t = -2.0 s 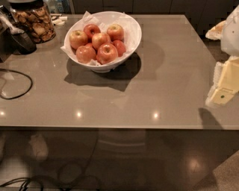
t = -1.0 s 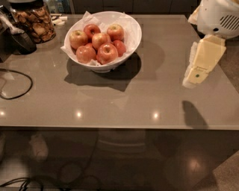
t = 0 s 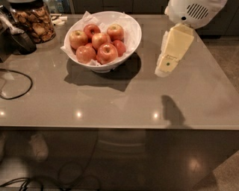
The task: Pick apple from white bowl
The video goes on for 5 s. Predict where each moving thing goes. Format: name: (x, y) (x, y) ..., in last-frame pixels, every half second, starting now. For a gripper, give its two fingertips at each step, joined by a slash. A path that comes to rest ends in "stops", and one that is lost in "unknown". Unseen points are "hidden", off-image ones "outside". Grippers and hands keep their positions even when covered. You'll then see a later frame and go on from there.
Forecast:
robot gripper: (161, 74)/(166, 12) (148, 65)/(155, 6) (130, 56)/(141, 2) (106, 49)/(119, 2) (105, 50)/(117, 4) (103, 53)/(115, 8) (103, 54)/(114, 10) (101, 56)/(111, 13) (99, 59)/(110, 16) (98, 61)/(109, 18) (99, 64)/(108, 22)

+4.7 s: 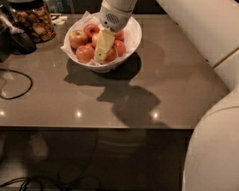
robot gripper: (98, 62)/(108, 19) (98, 64)/(108, 22) (98, 65)/(108, 23) (99, 67)/(108, 25) (101, 70)/(111, 28) (104, 71)/(113, 34) (107, 66)/(114, 46) (107, 66)/(112, 49) (107, 64)/(113, 48) (107, 59)/(113, 45) (108, 52)/(114, 41)

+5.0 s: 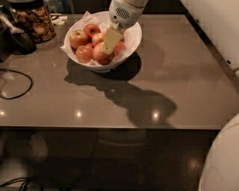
red apple: (104, 53) (114, 51) (117, 50) stops
robot gripper: (108, 52)/(114, 41) (111, 43)/(115, 38) (110, 43)/(117, 35) (108, 46)/(118, 32) (106, 49)/(120, 29) (104, 50)/(120, 22) (102, 51)/(121, 16) (101, 52)/(120, 16) (100, 54)/(119, 20) (105, 57)/(124, 30) (108, 58)/(125, 36)

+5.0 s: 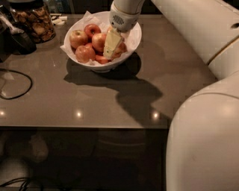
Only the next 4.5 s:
red apple: (117, 50) (117, 50) (117, 50) (116, 50) (116, 50) (117, 47) (121, 40) (120, 31) (117, 23) (115, 18)
robot gripper: (108, 58)/(125, 36) (107, 60)/(124, 37) (109, 60)/(123, 40) (110, 59)/(122, 42) (110, 59)/(121, 42) (111, 56)/(122, 39) (113, 46)/(125, 30) (111, 37)/(125, 21) (108, 29)/(122, 13) (106, 22)/(119, 8)

